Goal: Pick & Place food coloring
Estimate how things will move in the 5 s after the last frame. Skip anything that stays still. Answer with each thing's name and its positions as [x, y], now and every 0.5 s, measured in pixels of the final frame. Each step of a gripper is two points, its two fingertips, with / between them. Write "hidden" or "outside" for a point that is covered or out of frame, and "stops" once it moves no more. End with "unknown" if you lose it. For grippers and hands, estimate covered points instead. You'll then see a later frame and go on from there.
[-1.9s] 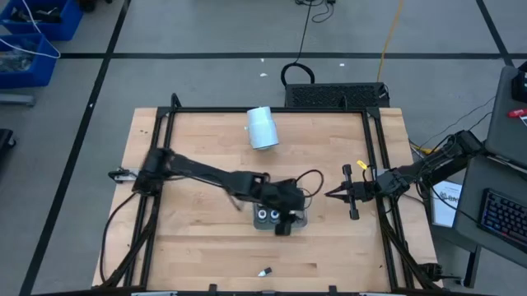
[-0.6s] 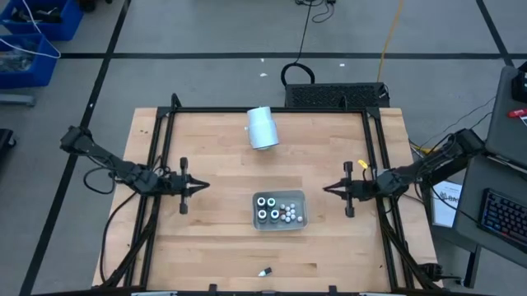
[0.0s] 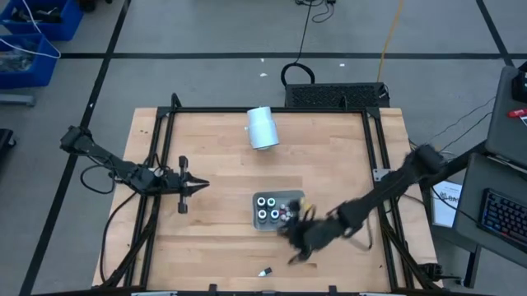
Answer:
small food coloring bottle with white cap: [264, 272] [264, 272] [264, 272] [262, 264] [258, 252] [250, 217] [249, 209] stops
robot's left gripper: [210, 182]/[210, 184] [210, 182]/[210, 184] [210, 182]/[210, 184] [210, 182]/[210, 184] [211, 193]/[211, 196] [234, 200]/[232, 214] [249, 195]/[248, 212] [248, 198]/[247, 215] [249, 200]/[248, 213] [248, 202]/[248, 209] [247, 208]/[247, 208]
robot's right gripper: [278, 227]/[278, 225] [270, 271]/[264, 259] [268, 277]/[263, 264] [266, 269]/[264, 264] [257, 254]/[256, 250] [247, 217]/[248, 213] [248, 207]/[249, 204] stops

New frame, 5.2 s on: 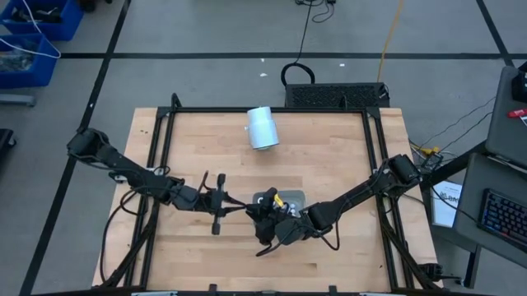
small food coloring bottle with white cap: [249, 208] [248, 232] [243, 238] [243, 230] [242, 225] [240, 223] [242, 224] stops
robot's left gripper: [247, 207]/[247, 208] [238, 222]/[234, 236] [244, 224]/[235, 246] [250, 217]/[242, 237] [250, 217]/[246, 230] [248, 226]/[246, 229] [248, 225]/[243, 236] stops
robot's right gripper: [245, 205]/[245, 202] [246, 228]/[246, 225] [243, 241]/[242, 238] [242, 232]/[242, 229] [240, 223]/[239, 221] [239, 221]/[239, 219] [242, 222]/[242, 220] stops

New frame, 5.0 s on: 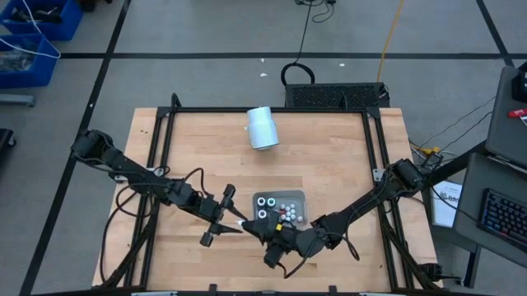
small food coloring bottle with white cap: [245, 224] [245, 224] [245, 224] [254, 217] hidden hidden hidden hidden hidden hidden hidden
robot's left gripper: [249, 221]/[244, 233] [248, 224]/[246, 229] [248, 224]/[246, 229] [258, 212]/[257, 216] [270, 210]/[268, 214] [290, 211]/[288, 214] [296, 203]/[294, 206] [297, 203]/[294, 205] [298, 200]/[295, 202] [291, 193]/[288, 195] [289, 193]/[286, 195]
robot's right gripper: [243, 224]/[243, 222] [243, 223]/[243, 221] [243, 223]/[243, 220] [265, 230]/[267, 224] [299, 214]/[302, 206] [318, 195]/[323, 188] [316, 196]/[321, 189] [310, 189]/[315, 183] stops

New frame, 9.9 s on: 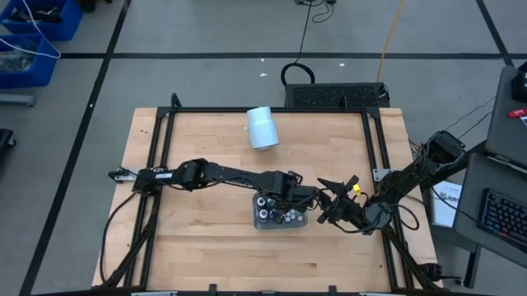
robot's left gripper: [286, 197]/[283, 202] [287, 196]/[283, 204] [272, 189]/[268, 198] [227, 175]/[226, 176] [219, 183]/[219, 183] [214, 175]/[214, 175] [212, 173]/[212, 173] [205, 177]/[205, 177] stops
robot's right gripper: [313, 185]/[318, 179] [313, 185]/[318, 179] [313, 185]/[318, 179] [316, 192]/[316, 190] [325, 181]/[325, 180] [324, 172]/[324, 172] [325, 168]/[325, 168] [331, 176]/[331, 176] [331, 180]/[331, 180] stops

